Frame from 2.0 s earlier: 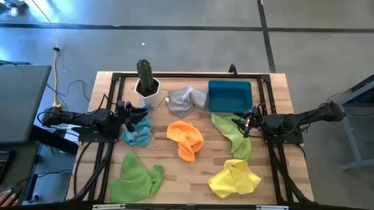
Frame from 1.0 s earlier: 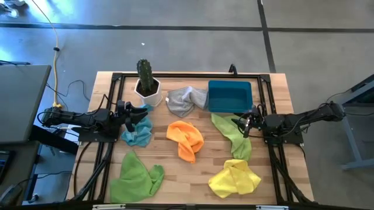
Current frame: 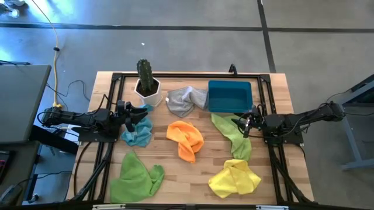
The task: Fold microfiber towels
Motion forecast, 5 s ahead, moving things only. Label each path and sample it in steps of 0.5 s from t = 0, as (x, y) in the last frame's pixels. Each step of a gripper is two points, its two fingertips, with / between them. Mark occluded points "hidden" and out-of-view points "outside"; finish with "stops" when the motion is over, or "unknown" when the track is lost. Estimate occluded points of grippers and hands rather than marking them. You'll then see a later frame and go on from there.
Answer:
robot's left gripper: (147, 110)/(148, 113) (147, 110)/(148, 113) (147, 110)/(148, 113) (147, 110)/(148, 113) (147, 110)/(148, 113) (147, 109)/(147, 112) (146, 107)/(146, 109) (141, 101)/(141, 105) (138, 99)/(138, 104) (155, 101)/(156, 107) (183, 110)/(184, 116)
robot's right gripper: (231, 119)/(233, 114) (231, 119)/(233, 114) (231, 119)/(233, 114) (231, 119)/(233, 114) (231, 118)/(234, 111) (234, 113)/(235, 108) (237, 108)/(238, 104) (239, 102)/(240, 98) (230, 95)/(234, 90) (223, 97)/(228, 91) (219, 106)/(223, 102)

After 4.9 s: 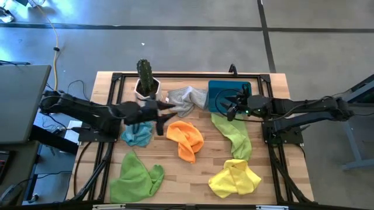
orange towel: (186, 139) (186, 140) (185, 141) (174, 145) (160, 150) (148, 154) stops
robot's left gripper: (178, 107)/(179, 113) (193, 125)/(194, 131) (187, 138)/(189, 143) (166, 152)/(168, 157) (142, 155)/(144, 160) (164, 152)/(166, 158) (179, 139)/(181, 145) (182, 130)/(184, 135) (184, 129)/(187, 135) (185, 129)/(186, 136) (181, 129)/(182, 135)
robot's right gripper: (220, 103)/(224, 98) (216, 121)/(220, 116) (219, 134)/(222, 128) (222, 137)/(225, 131) (228, 136)/(231, 130) (221, 135)/(224, 129) (231, 139)/(236, 134) (233, 143)/(238, 137) (237, 142)/(239, 139) (235, 142)/(235, 141) (228, 140)/(228, 140)

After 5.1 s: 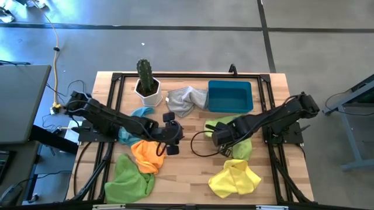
light green towel: (232, 134) (226, 135) (215, 137) (211, 138) (209, 138) (209, 138) (207, 139) (204, 142) (201, 145) stops
robot's left gripper: (184, 130)/(185, 137) (201, 132)/(202, 139) (205, 133)/(206, 140) (196, 128)/(198, 135) (193, 130)/(195, 135) (193, 137)/(195, 141) (194, 143)/(194, 144) (187, 150)/(187, 150) (185, 153)/(185, 153) (184, 151)/(184, 151) (183, 147)/(183, 147)
robot's right gripper: (226, 140)/(226, 140) (217, 136)/(217, 136) (211, 133)/(211, 133) (209, 132)/(209, 132) (209, 131)/(209, 131) (209, 130)/(209, 130) (209, 131)/(209, 131) (211, 136)/(211, 136) (209, 146)/(209, 146) (210, 148)/(212, 144) (214, 144)/(217, 140)

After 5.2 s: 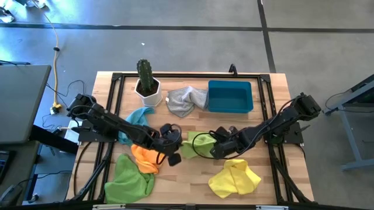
light green towel: (199, 145) (199, 145) (199, 145) (199, 145) (199, 145) (202, 140) (203, 121) (201, 118) (203, 112) (199, 124) (197, 136)
robot's left gripper: (183, 145)/(183, 145) (182, 143)/(182, 143) (181, 143)/(181, 143) (181, 143)/(181, 143) (182, 141)/(182, 141) (180, 127)/(180, 127) (183, 112)/(183, 112) (181, 99)/(181, 99) (180, 97)/(180, 97) (180, 137)/(180, 137) (183, 166)/(183, 166)
robot's right gripper: (214, 143)/(217, 139) (216, 141)/(219, 137) (213, 144)/(216, 141) (212, 144)/(212, 143) (213, 148)/(213, 148) (222, 129)/(222, 129) (226, 119)/(226, 119) (225, 112)/(225, 112) (227, 105)/(227, 105) (222, 134)/(222, 134) (226, 161)/(226, 161)

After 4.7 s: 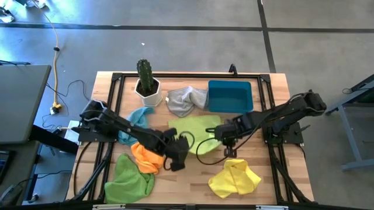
light green towel: (196, 134) (197, 138) (198, 142) (200, 140) stops
robot's left gripper: (183, 151)/(183, 151) (183, 166)/(183, 166) (181, 149)/(181, 150) (178, 136)/(178, 136) (179, 132)/(179, 132) (176, 131)/(176, 131) (176, 130)/(176, 132) (177, 135)/(178, 140) (182, 140)/(183, 144) (179, 146)/(180, 150) (177, 149)/(177, 154)
robot's right gripper: (223, 145)/(223, 145) (227, 163)/(227, 163) (224, 146)/(224, 146) (222, 135)/(222, 135) (221, 132)/(221, 132) (218, 131)/(217, 130) (223, 126)/(223, 123) (221, 137)/(222, 133) (219, 137)/(221, 134) (222, 143)/(223, 140) (229, 145)/(230, 142)

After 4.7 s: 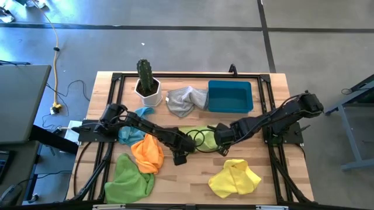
robot's right gripper: (222, 143)/(224, 140) (223, 149)/(225, 146) (222, 153)/(223, 150) (219, 152)/(222, 147) (215, 148)/(219, 145) (216, 150)/(219, 148) (213, 152)/(215, 151) (217, 152)/(217, 152) (228, 153)/(228, 153) (227, 150)/(228, 148) (222, 135)/(224, 133)

